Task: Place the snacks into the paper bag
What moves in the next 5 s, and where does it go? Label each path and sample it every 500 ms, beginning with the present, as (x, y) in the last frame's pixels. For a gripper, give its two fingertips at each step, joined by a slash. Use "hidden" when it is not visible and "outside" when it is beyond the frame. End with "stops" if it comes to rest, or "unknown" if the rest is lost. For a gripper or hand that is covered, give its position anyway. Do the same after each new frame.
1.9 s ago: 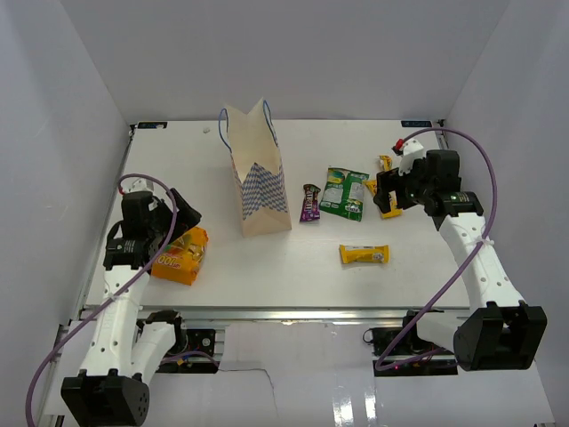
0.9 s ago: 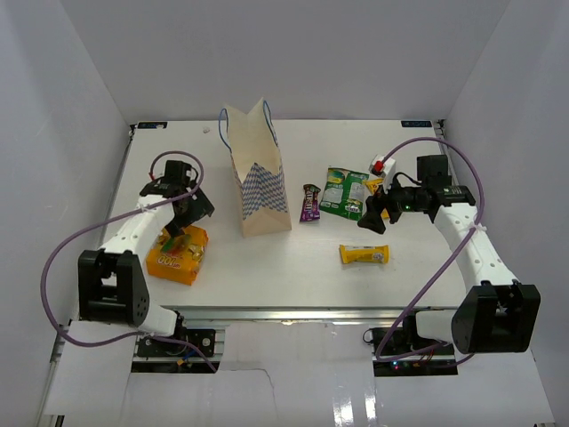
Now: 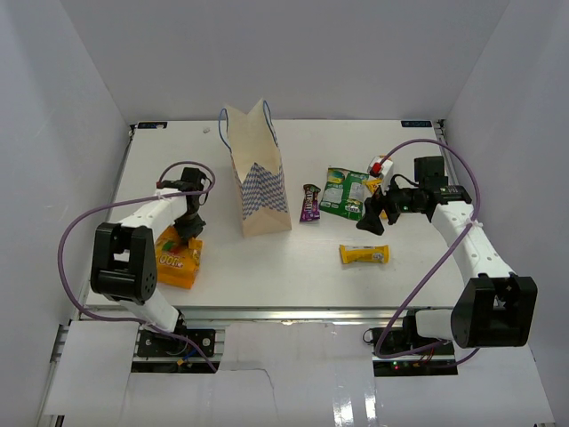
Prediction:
orange snack bag: (176, 257) (192, 232) (206, 188) (223, 133) (242, 105) (244, 124) (249, 153) (262, 184) (265, 190) stops
purple candy packet: (310, 203) (310, 203) (310, 203) (310, 203) (310, 203) (310, 203) (310, 203) (310, 203) (310, 203) (311, 203) (316, 193)
robot's left gripper: (186, 241)/(191, 239) (193, 219)/(196, 217) (200, 202)/(203, 200) (208, 119)/(211, 119) (236, 95)/(238, 94) (241, 117)/(244, 116) (242, 131)/(249, 131) (229, 98)/(251, 101) (187, 159)/(215, 164) (184, 220)/(207, 214) (191, 230)/(212, 221)
robot's right gripper: (357, 225)/(370, 205) (360, 207)/(374, 185) (360, 202)/(374, 179) (360, 202)/(375, 179) (361, 204)/(376, 181) (361, 204)/(376, 181) (360, 209)/(374, 186) (353, 208)/(372, 191) (320, 209)/(341, 202) (304, 202)/(322, 198) (309, 198)/(319, 195)

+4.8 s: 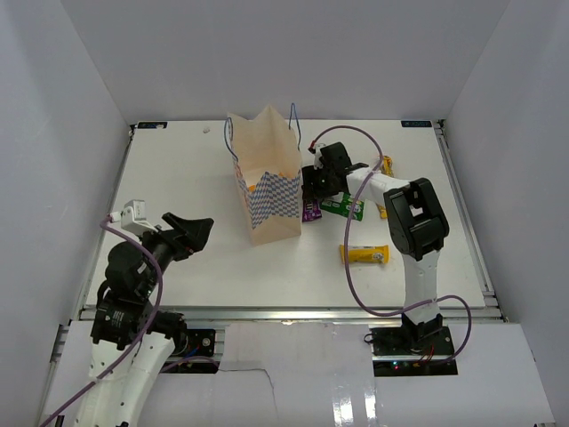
purple candy packet: (311, 203) (328, 169) (328, 140) (259, 139) (254, 172) (254, 183) stops
robot's left gripper: (190, 227)/(211, 218) (195, 234)/(215, 225) (203, 233)/(223, 226) (211, 234)/(229, 229) (223, 234)/(239, 231) (286, 251)/(302, 260) (357, 253)/(371, 279) (365, 253)/(369, 279) (362, 238)/(368, 262) (366, 232)/(367, 258) (369, 230)/(368, 253)
robot's right gripper: (305, 198)/(319, 195) (323, 193)/(325, 192) (318, 123)/(320, 119) (249, 127)/(252, 120) (253, 135)/(269, 103) (358, 189)/(374, 166) (378, 208)/(394, 194) (382, 208)/(395, 195) stops

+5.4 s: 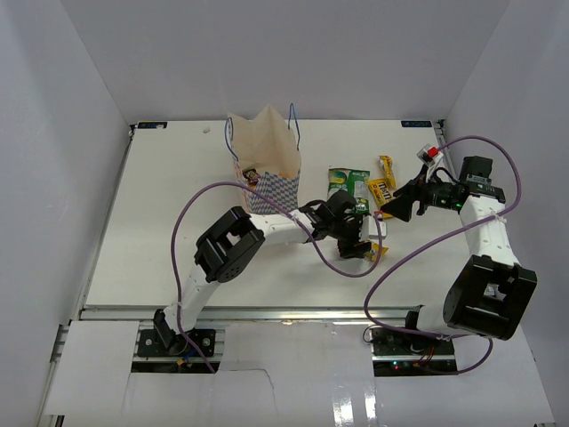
yellow snack bar: (365, 248) (357, 247) (339, 230) (305, 163) (274, 119) (273, 150) (272, 175) stops
slim yellow candy packet: (388, 172) (388, 172) (388, 172) (388, 172) (388, 172) (388, 172) (388, 172) (388, 172) (388, 172) (384, 160) (381, 149)
robot's left gripper: (364, 239)/(364, 257) (352, 246)/(353, 251) (340, 236)/(342, 241) (284, 140)/(289, 141) (265, 124)/(274, 123) (260, 122)/(289, 121) (216, 163)/(245, 168) (202, 208)/(227, 204) (205, 216)/(228, 210) (204, 221)/(227, 214) (207, 224)/(229, 217)
robot's right gripper: (381, 207)/(393, 194) (381, 207)/(393, 194) (382, 206)/(395, 193) (383, 204)/(396, 192) (384, 205)/(398, 193) (384, 199)/(403, 191) (388, 162)/(409, 159) (378, 169)/(396, 167) (382, 169)/(393, 168) (386, 169)/(390, 168) (379, 150)/(382, 148)

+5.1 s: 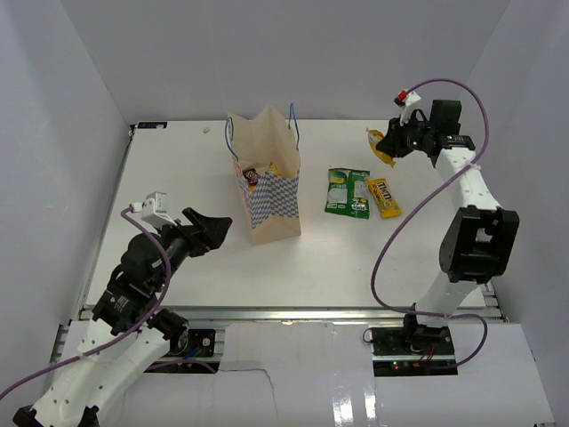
slim yellow candy packet: (380, 148) (304, 133) (258, 141) (266, 167) (269, 175) stops
yellow M&M's packet: (383, 197) (383, 197) (383, 197) (383, 197) (383, 197) (383, 197) (384, 197) (370, 187) (314, 155) (273, 136) (256, 154)
robot's left gripper: (207, 224)/(229, 217) (211, 223)/(233, 218) (212, 226)/(232, 219) (213, 228)/(233, 221) (215, 230)/(234, 223) (218, 230)/(237, 222) (219, 231)/(238, 223) (219, 231)/(238, 223) (223, 228)/(242, 221) (230, 228)/(248, 223) (236, 231)/(254, 226)
robot's right gripper: (376, 146)/(379, 145) (288, 134)/(290, 129) (253, 131)/(256, 127) (257, 136)/(271, 116) (350, 159)/(372, 136) (373, 205)/(397, 197) (375, 205)/(395, 197) (385, 198)/(389, 197) (343, 157)/(346, 152) (258, 133)/(261, 126) (254, 139)/(268, 121)

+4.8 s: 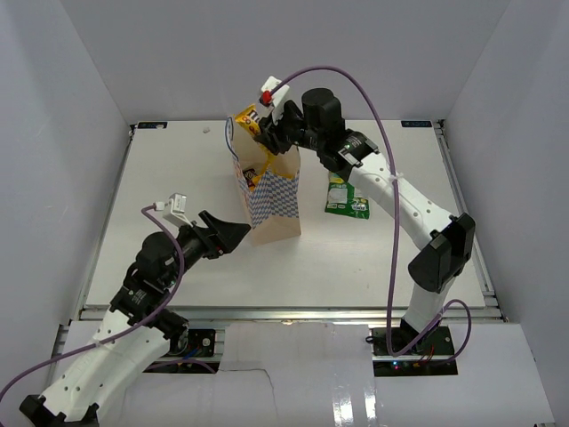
yellow M&M's packet: (256, 132) (255, 180) (255, 180) (255, 180) (255, 180) (255, 180) (255, 180) (255, 180) (255, 180) hidden hidden
green snack bag: (348, 193) (348, 193) (348, 193) (348, 193) (349, 191) (359, 171) (330, 131) (243, 93) (246, 128) (256, 177) (256, 176)
robot's left gripper: (231, 230)/(249, 225) (237, 232)/(255, 227) (240, 230)/(258, 225) (239, 231)/(256, 226) (242, 231)/(260, 226) (263, 206)/(279, 203) (265, 202)/(279, 205) (229, 222)/(245, 225) (224, 228)/(242, 228) (225, 229)/(243, 228) (221, 224)/(242, 222)
robot's right gripper: (254, 137)/(262, 126) (267, 143)/(283, 115) (348, 172)/(374, 167) (349, 188)/(375, 190) (351, 194)/(363, 195) (367, 183)/(371, 183) (353, 137)/(356, 133) (260, 95)/(263, 88) (259, 128)/(261, 122) (260, 141)/(270, 116) (328, 138)/(357, 112)

